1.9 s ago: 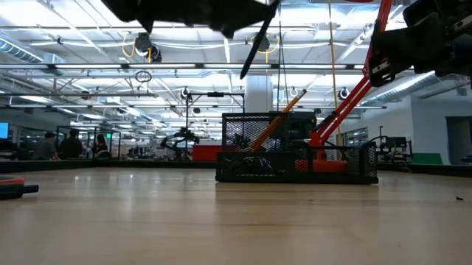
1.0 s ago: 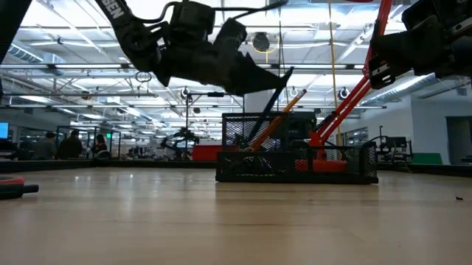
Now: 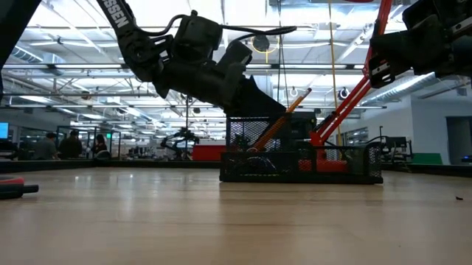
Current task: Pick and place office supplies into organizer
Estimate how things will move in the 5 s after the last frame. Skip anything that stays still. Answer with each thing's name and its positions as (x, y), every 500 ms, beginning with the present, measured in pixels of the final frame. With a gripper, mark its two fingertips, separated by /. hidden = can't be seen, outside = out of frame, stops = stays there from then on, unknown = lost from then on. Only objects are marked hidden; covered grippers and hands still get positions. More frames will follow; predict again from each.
robot's left gripper: (283, 114)/(285, 112) (228, 49)/(231, 45) (123, 66)/(119, 50) (37, 138)/(14, 126) outside (14, 194)/outside outside outside (10, 178)/outside outside (20, 140)/outside

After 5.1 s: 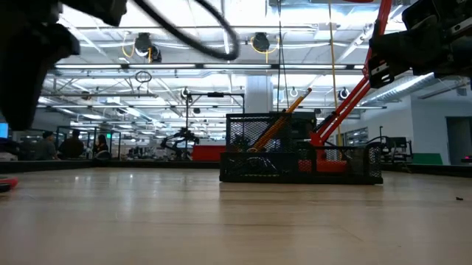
black pen: (2, 188) (2, 188) (6, 191) (7, 188) (10, 190) (71, 147) (183, 42) (237, 32) (259, 63) (264, 105) (264, 121)
robot's left gripper: (19, 128)/outside outside outside outside outside (111, 154)/(110, 155) (207, 27)/(207, 27) (248, 13)/(248, 12) (269, 49)/(269, 48) (274, 95)/(274, 94) (272, 112)/(273, 112)

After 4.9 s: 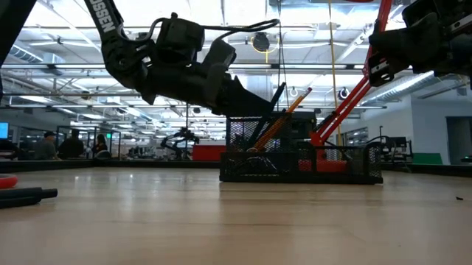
black pen: (264, 120) (264, 126) (264, 132) stops
black pen: (15, 196) (15, 196) (15, 196) (15, 196) (15, 196) (15, 196) hidden hidden (10, 194) (119, 161) (222, 57)
robot's left gripper: (273, 111)/(273, 111) (272, 112)/(272, 110) (264, 62)/(266, 54) (160, 45)/(159, 33) (9, 133)/(4, 137) outside outside outside outside (112, 193)/(109, 196) (241, 38)/(241, 38)

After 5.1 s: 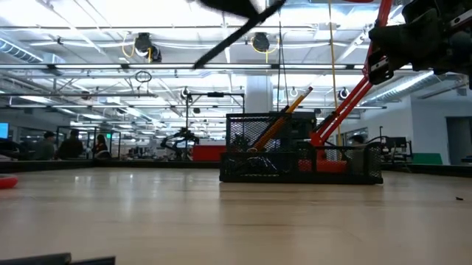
black pen: (240, 32) (280, 35) (272, 81) (266, 112) (263, 120) (263, 128) (263, 135) stops
black pen: (35, 262) (35, 262) (35, 262) (35, 262) (35, 262) (35, 262) (35, 262) (35, 262) (35, 262) (31, 247) (59, 213)
robot's left gripper: (261, 19)/(262, 19) (295, 18)/(295, 17) (276, 68)/(276, 68) (281, 93)/(281, 93) (275, 110)/(275, 109) (274, 109)/(277, 107) (259, 71)/(261, 63) (157, 39)/outside outside outside (66, 223)/outside
robot's right gripper: (373, 40)/(373, 40) (373, 41)/(373, 41) (370, 45)/(370, 45) (368, 47)/(368, 47) (368, 48)/(368, 48) (368, 47)/(368, 47) (368, 47)/(368, 47) (368, 49)/(368, 49) (369, 50)/(369, 50) (369, 53)/(369, 53) (369, 59)/(369, 59)

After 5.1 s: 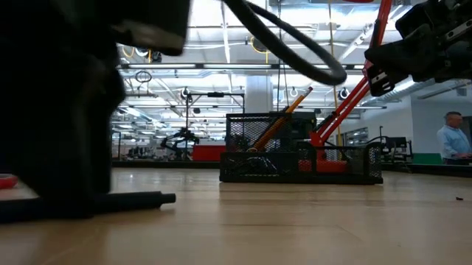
black pen: (66, 206) (66, 203) (83, 186) (165, 116) (247, 46) (292, 17) (282, 50) (272, 82) (266, 116) (268, 124) (265, 129)
robot's left gripper: (94, 216)/(68, 253) (113, 223)/(109, 249) (115, 228)/(114, 238) (166, 208)/(166, 213) (290, 63)/(292, 63) outside (299, 31)/(299, 29) (287, 66)/(287, 65) (285, 103)/(286, 102) (286, 108)/(286, 107) (285, 107)/(288, 104)
robot's right gripper: (369, 59)/(369, 59) (369, 60)/(369, 60) (369, 60)/(369, 60) (370, 61)/(370, 61) (370, 64)/(370, 64) (371, 68)/(371, 68) (385, 69)/(385, 69) (384, 65)/(384, 65) (383, 59)/(383, 59) stops

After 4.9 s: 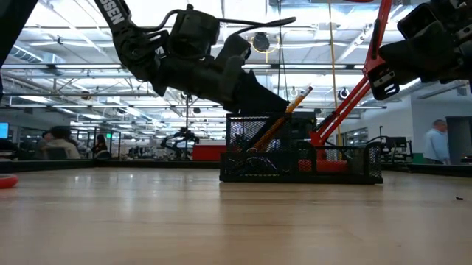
red-handled scissors: (4, 183) (4, 183) (4, 183) (4, 183) (4, 183) (3, 182) (2, 182) (3, 182) (5, 179) (9, 182) (64, 145)
robot's left gripper: (285, 109)/(287, 106) (259, 52)/(264, 42) (104, 75)/(107, 62) outside/(6, 126) outside outside outside outside (1, 188)/(3, 192) (15, 189)/(16, 190) (118, 138)/(118, 138)
robot's right gripper: (383, 58)/(383, 58) (384, 61)/(384, 61) (383, 60)/(383, 60) (382, 52)/(382, 52) (382, 47)/(382, 47) (381, 45)/(381, 45) stops

